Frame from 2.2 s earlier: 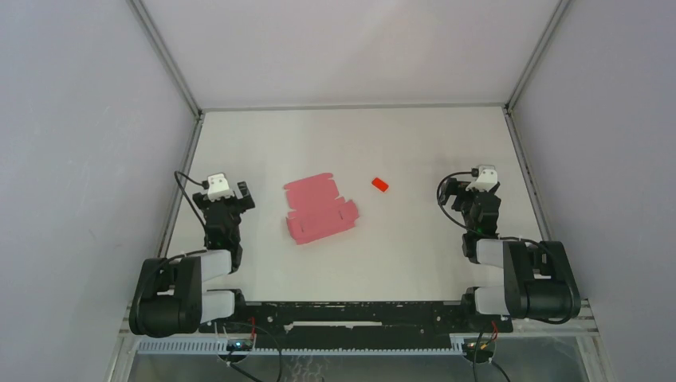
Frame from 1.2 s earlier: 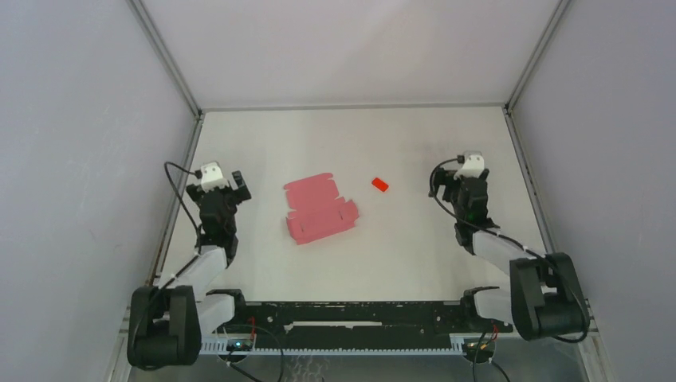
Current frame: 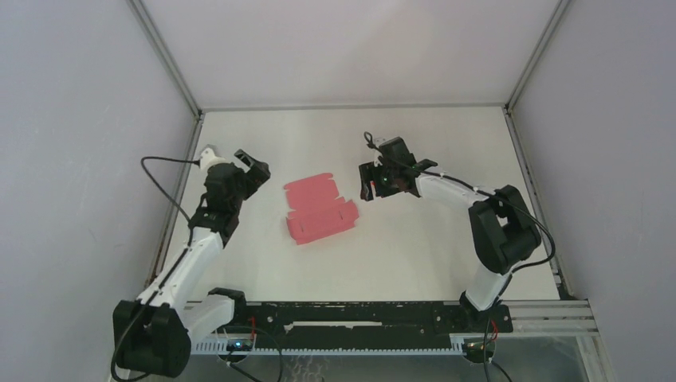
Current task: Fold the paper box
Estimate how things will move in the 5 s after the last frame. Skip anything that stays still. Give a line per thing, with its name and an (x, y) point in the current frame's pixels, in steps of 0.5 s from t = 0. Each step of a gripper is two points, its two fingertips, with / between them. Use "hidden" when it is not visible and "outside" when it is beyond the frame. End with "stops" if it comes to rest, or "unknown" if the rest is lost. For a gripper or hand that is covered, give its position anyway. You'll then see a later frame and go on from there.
pink paper box blank: (319, 209) (319, 209) (319, 209) (319, 209) (319, 209) (318, 208) (319, 205) (332, 202) (354, 226) (372, 236) (372, 236)
robot's left gripper: (245, 182)/(265, 165) (260, 191)/(280, 178) (266, 186)/(285, 176) (275, 162)/(293, 151) (287, 171)/(304, 161) (288, 172)/(305, 162) (283, 183)/(301, 174) (274, 185)/(293, 176) (268, 190)/(288, 181) (278, 206)/(296, 197) (317, 208)/(330, 204)
robot's right gripper: (363, 195)/(381, 190) (353, 200)/(366, 195) (351, 204)/(363, 200) (339, 238)/(355, 239) (337, 233)/(348, 241) (331, 233)/(335, 238) (338, 226)/(338, 226) (363, 207)/(363, 207) (387, 211)/(387, 211) (396, 206)/(396, 206) (390, 203)/(390, 203)

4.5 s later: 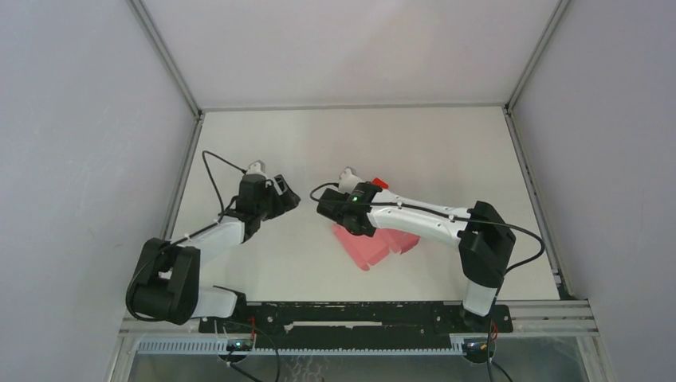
pink paper box blank: (373, 235) (372, 236) (370, 239) (365, 245) (360, 253) (361, 252) (359, 251) stops
robot's left gripper: (280, 207)/(299, 198) (318, 208)/(331, 204) (323, 219)/(337, 217) (328, 219)/(341, 219) (335, 210)/(345, 212) (328, 223)/(339, 225) (340, 222)/(347, 224) (340, 225)/(347, 227) (342, 226)/(348, 228) (340, 230)/(347, 232) (336, 228)/(344, 230)
robot's right gripper: (396, 204)/(396, 204) (388, 204)/(388, 204) (381, 212)/(381, 212) (386, 212)/(386, 212) (381, 223)/(381, 223) (386, 224)/(386, 224) stops

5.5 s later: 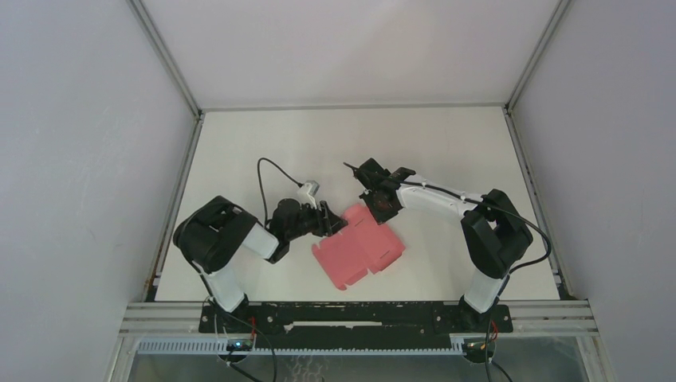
robot's left gripper: (338, 220)/(347, 222) (341, 224)/(347, 225) (342, 227)/(346, 228) (345, 233)/(349, 234) (343, 234)/(349, 236) (347, 235)/(353, 237) (350, 239)/(355, 242) (343, 235)/(349, 237) (339, 233)/(344, 234) (329, 232)/(335, 233) (319, 236)/(325, 237)
robot's right gripper: (384, 219)/(384, 219) (384, 219)/(384, 219) (384, 219)/(384, 219) (382, 219)/(382, 219) (381, 220)/(381, 220) (380, 221)/(380, 221) (379, 221)/(379, 221) (373, 220)/(373, 220) (363, 207)/(382, 202) (387, 240)/(403, 241) (390, 262)/(401, 266)

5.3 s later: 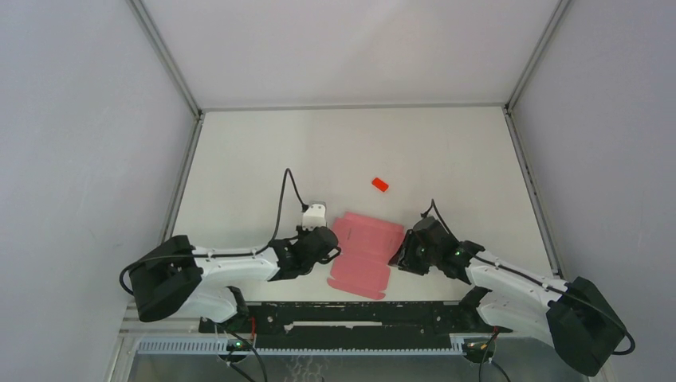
robot's left gripper: (319, 240)/(323, 240) (329, 240)/(333, 241) (331, 240)/(334, 241) (332, 240)/(335, 240) (334, 240)/(337, 240) (338, 238)/(340, 238) (340, 239)/(342, 239) (342, 239)/(344, 239) (344, 238)/(346, 238) stops
robot's right gripper: (390, 263)/(399, 267) (389, 261)/(393, 262) (388, 259)/(390, 260) (389, 258)/(389, 258) (381, 251)/(382, 251) (381, 253)/(383, 253) (379, 254)/(381, 254) (377, 253)/(379, 253) (374, 252)/(376, 252) (371, 251)/(373, 251) (367, 251)/(371, 251)

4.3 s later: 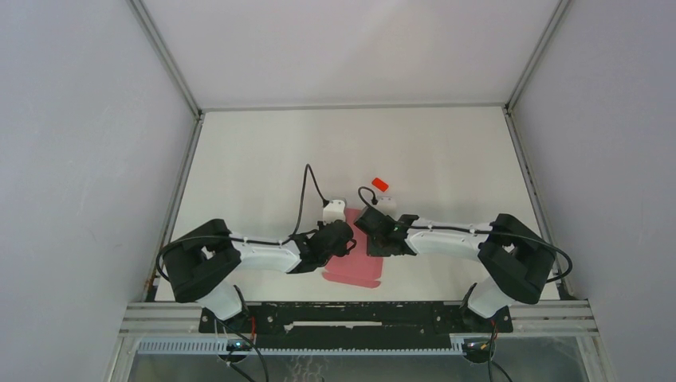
robot's left gripper: (344, 238)/(346, 238) (346, 238)/(348, 238) (348, 239)/(349, 239) (346, 239)/(347, 239) (331, 230)/(332, 230) (326, 239)/(326, 239) (327, 239)/(327, 239) (327, 240)/(327, 240) (328, 240)/(328, 240) stops
robot's right gripper: (371, 251)/(374, 251) (370, 251)/(373, 251) (367, 251)/(371, 250) (368, 250)/(373, 250) (368, 250)/(373, 250) (366, 249)/(378, 248) (371, 246)/(382, 246) (387, 244)/(387, 244) (383, 245)/(384, 245) (380, 245)/(380, 245) (378, 245)/(378, 245)

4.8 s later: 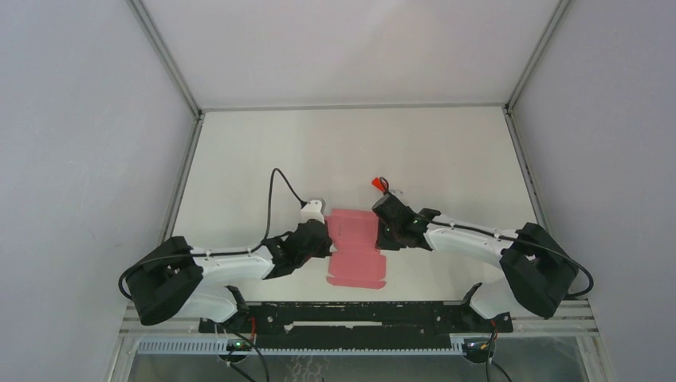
robot's left gripper: (331, 240)/(331, 240) (333, 239)/(333, 239) (337, 237)/(337, 237) (341, 239)/(341, 239) (343, 241)/(343, 241) (342, 244)/(342, 244) stops

